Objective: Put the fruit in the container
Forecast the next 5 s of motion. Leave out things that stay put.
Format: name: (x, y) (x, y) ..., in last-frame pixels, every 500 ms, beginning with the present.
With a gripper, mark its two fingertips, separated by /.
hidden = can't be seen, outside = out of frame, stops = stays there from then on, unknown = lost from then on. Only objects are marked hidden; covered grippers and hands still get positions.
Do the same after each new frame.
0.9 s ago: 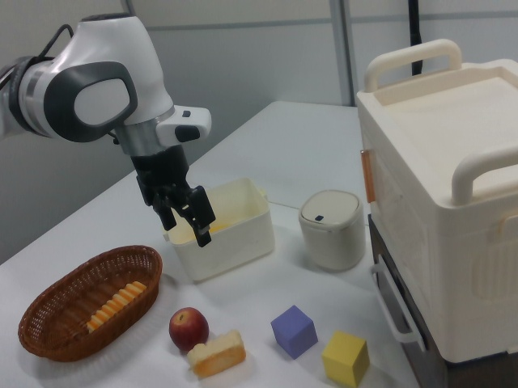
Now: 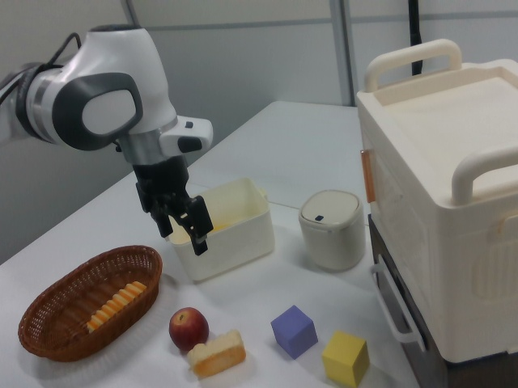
red apple: (189, 329) (189, 329) (189, 329) (189, 329) (189, 329) (186, 301) (184, 270) (185, 240) (195, 213) hidden hidden
gripper: (201, 251)/(170, 236) (192, 279)/(160, 262) (192, 305)/(161, 291) (196, 323)/(165, 309) (202, 330)/(172, 316) (202, 334)/(177, 323) (199, 300)/(174, 290) (196, 239)/(171, 230) (206, 213)/(183, 203) (210, 216)/(183, 205) (215, 220)/(187, 212)

